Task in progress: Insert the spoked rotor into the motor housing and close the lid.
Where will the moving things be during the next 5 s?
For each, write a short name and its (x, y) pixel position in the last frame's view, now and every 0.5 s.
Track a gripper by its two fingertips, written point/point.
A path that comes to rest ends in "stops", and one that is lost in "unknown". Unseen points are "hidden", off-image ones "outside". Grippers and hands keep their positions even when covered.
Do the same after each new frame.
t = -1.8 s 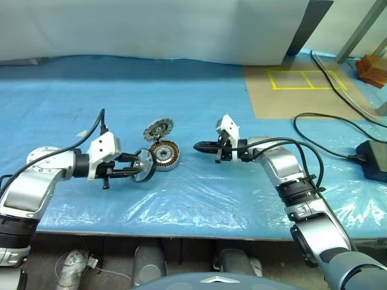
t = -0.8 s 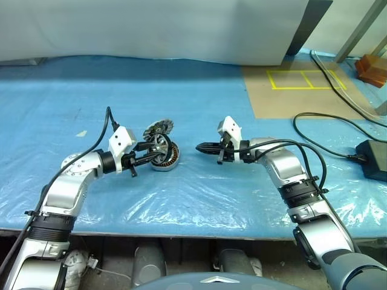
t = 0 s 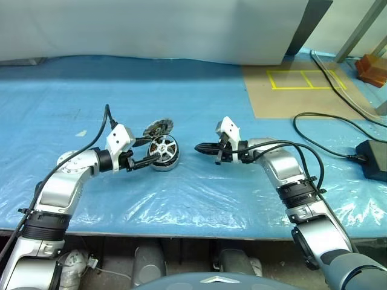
left gripper: (153, 139)/(160, 156) (156, 135)/(163, 152) (159, 138)/(166, 157) (162, 141)/(169, 160) (162, 143)/(169, 156) (160, 143)/(166, 152) (156, 141)/(162, 151) (155, 140)/(162, 154) (146, 146)/(154, 160) (124, 148)/(135, 158) (125, 148)/(136, 158)
right gripper: (195, 147)/(195, 149) (193, 148)/(193, 150) (194, 150)/(194, 152) (195, 151)/(195, 153) (195, 151)/(195, 153) (194, 151)/(194, 153) (192, 152)/(192, 154) (192, 151)/(192, 153) (180, 140)/(179, 142) (159, 138)/(158, 141) (150, 136)/(149, 138)

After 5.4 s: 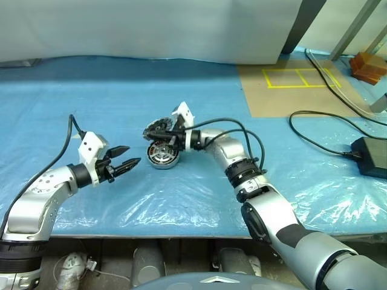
gray motor lid: (157, 129) (161, 127) (166, 128) (172, 135) (171, 146) (168, 144) (163, 145) stops
left gripper: (130, 147)/(141, 158) (132, 116)/(144, 124) (152, 111)/(159, 116) (179, 129)/(182, 131) (185, 151)/(186, 153) (179, 152)/(181, 154) (164, 119)/(167, 121) (143, 137)/(146, 138) (139, 147)/(141, 149) (138, 151)/(140, 153) (134, 155)/(137, 156)
right gripper: (146, 133)/(145, 135) (174, 141)/(173, 143) (194, 152)/(193, 154) (201, 155)/(201, 157) (201, 155)/(201, 157) (197, 154)/(196, 156) (192, 129)/(191, 131) (175, 119)/(167, 134) (169, 123)/(159, 141) (165, 130)/(157, 147) (163, 135)/(155, 152)

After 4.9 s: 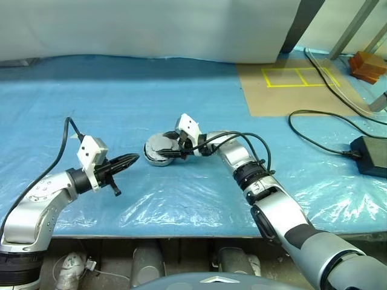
round motor housing: (159, 152) (157, 151) (155, 151) (152, 148) (152, 148) (154, 149) (157, 149) (159, 149) stops
gray motor lid: (161, 147) (158, 147) (155, 146) (151, 145) (151, 145) (154, 145) (157, 146) (158, 146) stops
left gripper: (137, 155)/(140, 156) (132, 154)/(135, 156) (130, 152)/(132, 154) (129, 152)/(131, 154) (133, 151)/(135, 153) (142, 149)/(144, 150) (145, 147)/(148, 149) stops
right gripper: (163, 135)/(155, 152) (160, 134)/(153, 151) (157, 134)/(149, 151) (153, 133)/(145, 149) (154, 134)/(145, 150) (156, 134)/(147, 150) (158, 134)/(149, 150) (159, 132)/(148, 151) (165, 134)/(158, 149) (174, 140)/(175, 145) (170, 146)/(174, 150)

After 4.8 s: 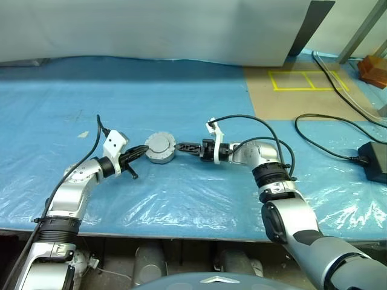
round motor housing: (161, 149) (160, 149) (160, 149) (157, 147) (156, 145) (157, 137) (151, 114) (149, 113) (148, 116) (151, 118) (127, 108)
gray motor lid: (160, 146) (160, 146) (159, 145) (156, 143) (155, 142) (156, 133) (151, 111) (148, 110) (148, 114) (151, 116) (126, 106)
left gripper: (147, 146)/(149, 147) (147, 146)/(149, 147) (146, 144)/(148, 146) (143, 138)/(145, 140) (134, 134)/(136, 135) (124, 128)/(124, 132) (122, 115)/(122, 122) (143, 112)/(143, 119) (155, 105)/(154, 114) (160, 107)/(158, 114) (133, 95)/(133, 103)
right gripper: (174, 146)/(178, 150) (166, 146)/(171, 151) (165, 148)/(169, 152) (164, 145)/(168, 151) (164, 143)/(167, 149) (168, 133)/(171, 140) (165, 112)/(168, 121) (163, 110)/(166, 120) (163, 113)/(166, 122) (164, 115)/(167, 123) (160, 112)/(162, 122)

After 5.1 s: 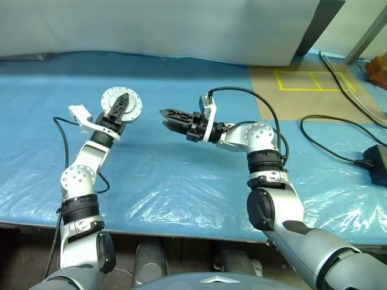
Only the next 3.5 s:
round motor housing: (122, 106) (102, 119) (87, 129) (82, 133) (83, 132) (80, 133) stops
gray motor lid: (122, 104) (101, 116) (86, 126) (81, 129) (81, 128) (78, 129) stops
left gripper: (128, 93)/(128, 101) (104, 106)/(105, 113) (87, 116)/(88, 124) (59, 109)/(61, 119) (93, 94)/(101, 101) (153, 97)/(171, 101) (151, 92)/(170, 95) (149, 88)/(169, 88)
right gripper: (160, 111)/(161, 121) (160, 112)/(162, 122) (159, 115)/(162, 123) (160, 116)/(163, 124) (169, 111)/(171, 116) (186, 100)/(188, 104) (195, 98)/(196, 102) (203, 95)/(205, 99)

